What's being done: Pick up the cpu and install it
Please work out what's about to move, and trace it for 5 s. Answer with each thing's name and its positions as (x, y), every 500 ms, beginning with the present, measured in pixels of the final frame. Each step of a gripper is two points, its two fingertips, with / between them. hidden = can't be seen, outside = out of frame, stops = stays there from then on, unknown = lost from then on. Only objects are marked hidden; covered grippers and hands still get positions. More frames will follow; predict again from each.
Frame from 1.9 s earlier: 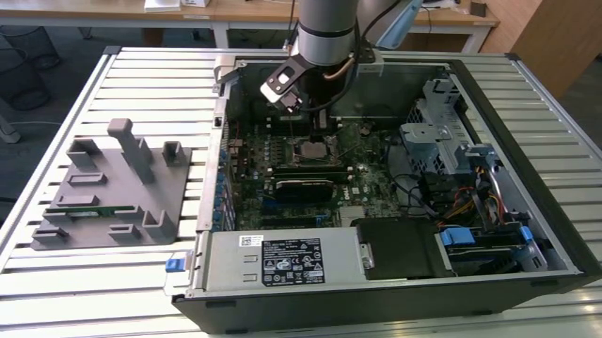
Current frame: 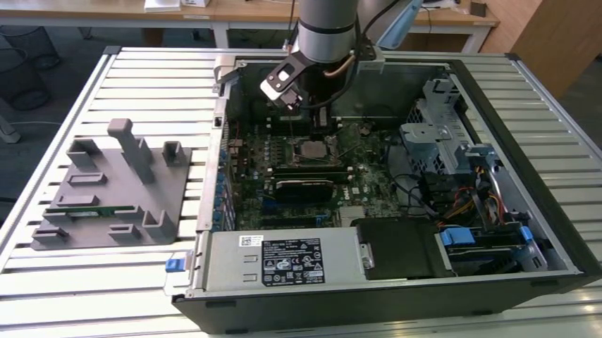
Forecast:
gripper: (315, 144)/(315, 143) (316, 143)/(316, 142) (316, 140)/(316, 139) (317, 133)/(317, 133) (317, 132)/(317, 131) (317, 132)/(317, 132) (317, 134)/(317, 133) (322, 135)/(322, 135) (325, 130)/(325, 130) (333, 131)/(333, 130) (340, 131)/(339, 131)

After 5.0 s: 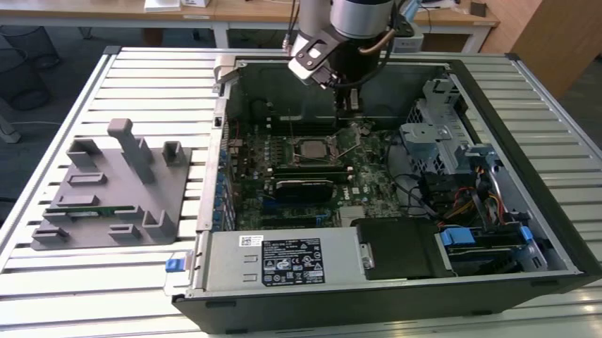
gripper: (340, 131)/(339, 131) (341, 132)/(341, 131) (341, 132)/(341, 131) (342, 132)/(341, 132) (351, 133)/(351, 132) (355, 133)/(355, 133) (359, 134)/(359, 133) (364, 134)/(364, 133) (366, 134)/(366, 134) stops

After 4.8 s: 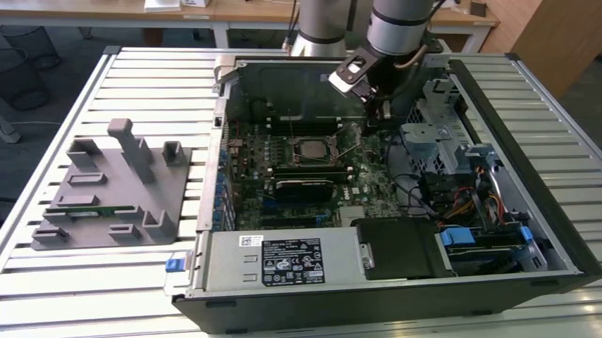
metal CPU socket load plate: (347, 140) (346, 139) (344, 138) (341, 137) (339, 136) (337, 135) (334, 135) (326, 140) (313, 149) stops
gripper: (366, 137)/(366, 137) (364, 138)/(364, 138) (359, 139)/(359, 138) (354, 139)/(354, 138) (350, 139)/(350, 138) (347, 139)/(347, 139) (343, 139)/(343, 139) (339, 139)/(339, 139) (336, 139)/(336, 139) (333, 139)/(333, 139) (329, 139)/(329, 139)

